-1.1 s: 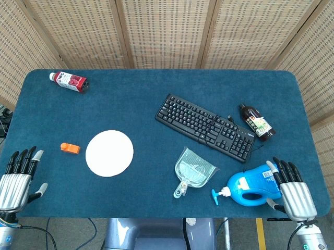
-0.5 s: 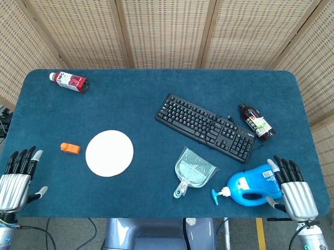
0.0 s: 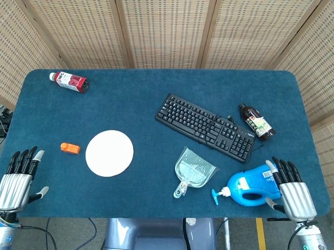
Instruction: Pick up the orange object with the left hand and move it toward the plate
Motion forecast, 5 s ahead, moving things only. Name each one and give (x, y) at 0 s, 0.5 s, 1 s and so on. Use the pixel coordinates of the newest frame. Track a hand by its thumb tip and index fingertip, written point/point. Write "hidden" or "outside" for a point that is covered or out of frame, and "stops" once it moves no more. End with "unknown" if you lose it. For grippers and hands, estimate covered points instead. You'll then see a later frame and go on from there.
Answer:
small orange bottle: (70, 148) (70, 148) (70, 148) (70, 148) (70, 148) (70, 150) (71, 152) (81, 160) (90, 176) (88, 184) (94, 183)
left hand: (47, 187)/(43, 151) (47, 175)/(44, 143) (49, 160)/(50, 134) (54, 156)/(56, 134) (61, 159)/(64, 139) (67, 159)/(69, 144) (71, 158)/(73, 148) (81, 165)/(83, 155) (90, 181)/(92, 171) (87, 189)/(89, 179) (93, 188)/(96, 177)
right hand: (266, 198)/(267, 161) (266, 198)/(267, 161) (266, 198)/(266, 161) (266, 198)/(267, 160) (267, 197)/(268, 160) (267, 197)/(267, 160) (267, 197)/(267, 159) (268, 197)/(269, 159) (270, 196)/(271, 159) (271, 196)/(273, 158) (271, 195)/(274, 158)

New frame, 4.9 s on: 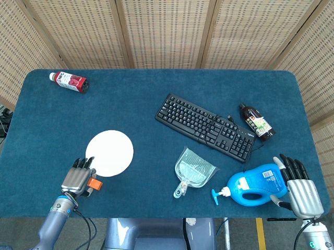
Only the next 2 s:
left hand: (92, 188)/(95, 177) (96, 188)/(98, 177) (98, 188)/(101, 174) (101, 187)/(106, 160) (101, 181)/(106, 152)

